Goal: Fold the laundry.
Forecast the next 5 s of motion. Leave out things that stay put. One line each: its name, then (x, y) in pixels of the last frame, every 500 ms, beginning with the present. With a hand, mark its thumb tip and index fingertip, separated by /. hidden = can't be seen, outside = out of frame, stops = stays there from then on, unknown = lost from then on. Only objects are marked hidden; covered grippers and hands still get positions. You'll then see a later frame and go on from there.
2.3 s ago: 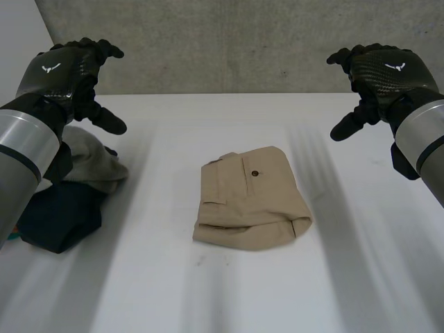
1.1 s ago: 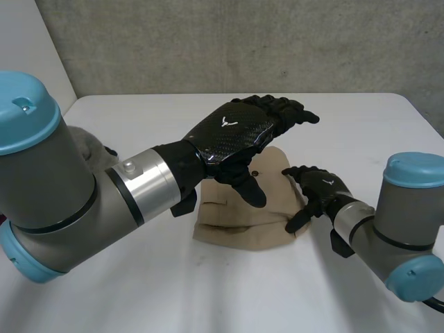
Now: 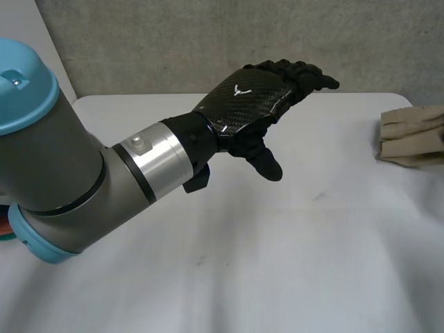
beige shorts: (424, 135) (427, 144) stops
grey towel: (75, 160) (75, 160) (75, 160) (140, 177) (206, 194) (257, 207) (254, 207) (251, 207) (246, 205) (243, 74) (247, 111)
dark navy shorts: (57, 196) (57, 196) (57, 196) (54, 191) (52, 186) (50, 182) stops
left robot hand: (277, 176)/(336, 85) (285, 181)/(345, 89) (116, 101)/(126, 23) (164, 123)/(180, 47) (211, 145)/(234, 71) (245, 165)/(271, 97) (220, 174)/(236, 125) (196, 183)/(201, 153) (177, 175)/(180, 153) (140, 34)/(145, 30) (147, 99)/(154, 88)
right robot hand: outside outside (357, 162)/(333, 97) (360, 174)/(337, 110) (363, 186)/(341, 122) (364, 195)/(342, 132) (361, 193)/(333, 133) (358, 192)/(323, 134) (301, 191)/(276, 160) (335, 48)/(328, 34) (336, 121)/(333, 98)

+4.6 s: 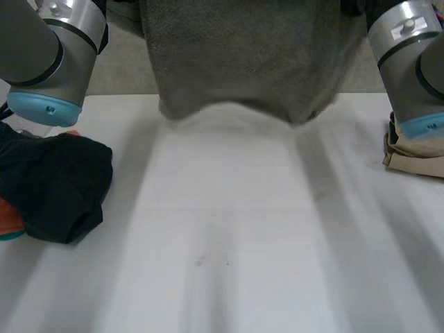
grey towel: (243, 42) (248, 128) (253, 167) (259, 179) (254, 130) (246, 118) (242, 155) (248, 164) (262, 190) (267, 24) (251, 122)
left robot hand: (132, 0)/(137, 0) (151, 124)/(158, 110) (152, 171)/(162, 152) (141, 176)/(157, 156) (143, 138)/(153, 119) (144, 149)/(150, 130) (137, 197)/(144, 177) (125, 182)/(133, 163) (141, 186)/(153, 169) (117, 12)/(121, 0) (137, 149)/(145, 135)
right robot hand: (348, 12)/(345, 0) (333, 148)/(329, 122) (348, 188)/(339, 162) (379, 175)/(362, 154) (378, 119)/(366, 97) (374, 125)/(364, 102) (380, 186)/(366, 165) (402, 174)/(382, 153) (402, 185)/(380, 165) outside (382, 173)/(371, 153)

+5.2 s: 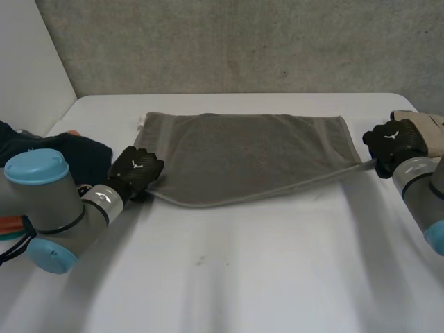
grey towel: (246, 157) (251, 166) (262, 188) (267, 192) (265, 180) (278, 178) (282, 185) (257, 186) (250, 185) (245, 189) (233, 196)
left robot hand: (144, 198)/(154, 183) (124, 219)/(136, 201) (122, 211)/(137, 193) (134, 192)/(150, 162) (141, 185)/(160, 136) (145, 186)/(166, 132) (137, 183)/(156, 125) (135, 182)/(153, 122) (156, 180)/(177, 120) (174, 175)/(195, 112) (190, 184)/(203, 122)
right robot hand: (382, 173)/(371, 153) (408, 194)/(394, 175) (410, 200)/(392, 180) (404, 194)/(385, 166) (400, 201)/(381, 161) (420, 192)/(405, 171) (364, 151)/(345, 129) (263, 175)/(230, 136) (262, 186)/(238, 146) (254, 178)/(232, 137) (257, 191)/(232, 131)

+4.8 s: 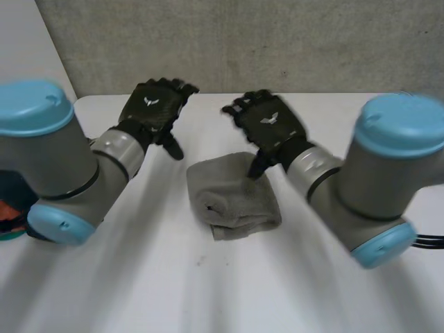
grey towel: (233, 196) (234, 196) (233, 196) (234, 183) (275, 136) (381, 130) (423, 130) stops
dark navy shorts: (50, 182) (50, 182) (50, 182) (50, 182) (50, 182) (50, 182) (50, 182) (50, 182) (50, 182) (167, 185) (236, 187)
left robot hand: (180, 157)/(196, 90) (208, 233)/(214, 178) (208, 168)/(235, 102) (237, 171)/(275, 101) (233, 165)/(273, 97) (235, 168)/(276, 99) (243, 173)/(285, 102) (207, 83)/(223, 0) (29, 157)/(43, 133) (181, 176)/(199, 153) (238, 160)/(273, 110)
right robot hand: (253, 175)/(224, 110) (265, 219)/(246, 170) (269, 215)/(240, 162) (260, 213)/(237, 168) (267, 146)/(256, 118) outside outside (407, 58)/(408, 0) (326, 207)/(289, 150) (354, 202)/(323, 142) (374, 186)/(346, 124)

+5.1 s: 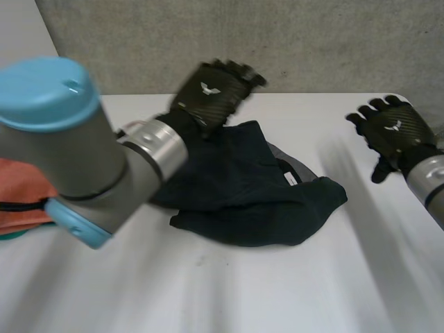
dark navy shorts: (236, 187) (236, 187) (254, 205) (258, 198) (261, 191) (270, 179) (224, 85) (225, 120) (229, 173) (228, 181) (229, 179)
left robot hand: (221, 147)/(264, 83) (126, 164)/(145, 126) (141, 175)/(161, 136) (147, 177)/(164, 142) (153, 179)/(167, 147) (154, 132)/(164, 111) outside (141, 53)/(150, 29) (147, 74)/(149, 17) (146, 232)/(161, 172) (145, 246)/(157, 218)
right robot hand: (376, 180)/(348, 117) (302, 205)/(284, 169) (364, 241)/(322, 181) (328, 179)/(296, 134) (293, 118)/(270, 87) (308, 93)/(284, 59) outside (320, 51)/(308, 21) (312, 89)/(297, 32) (308, 203)/(287, 160) (319, 218)/(294, 189)

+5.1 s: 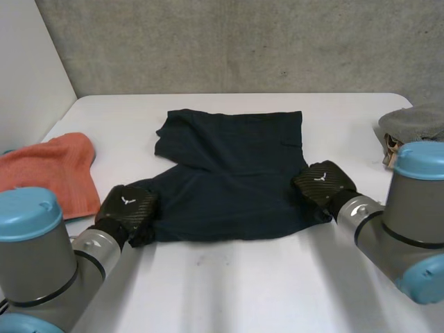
dark navy shorts: (230, 178) (219, 192) (221, 198) (239, 205) (252, 206) (241, 197) (233, 203) (225, 210) (229, 213) stops
left robot hand: (145, 241)/(155, 219) (142, 235)/(159, 209) (137, 237)/(157, 208) (147, 223)/(166, 195) (174, 178)/(191, 144) (180, 156)/(197, 103) (173, 165)/(192, 106) (166, 174)/(186, 109) (179, 213)/(197, 162) (198, 205)/(220, 151) (215, 160)/(245, 87)
right robot hand: (322, 216)/(296, 188) (331, 247)/(304, 198) (346, 246)/(319, 200) (359, 218)/(332, 188) (342, 180)/(318, 150) (293, 168)/(274, 131) (241, 199)/(221, 168) (189, 230)/(169, 205) (242, 227)/(225, 191) (271, 228)/(253, 184) (268, 232)/(244, 187)

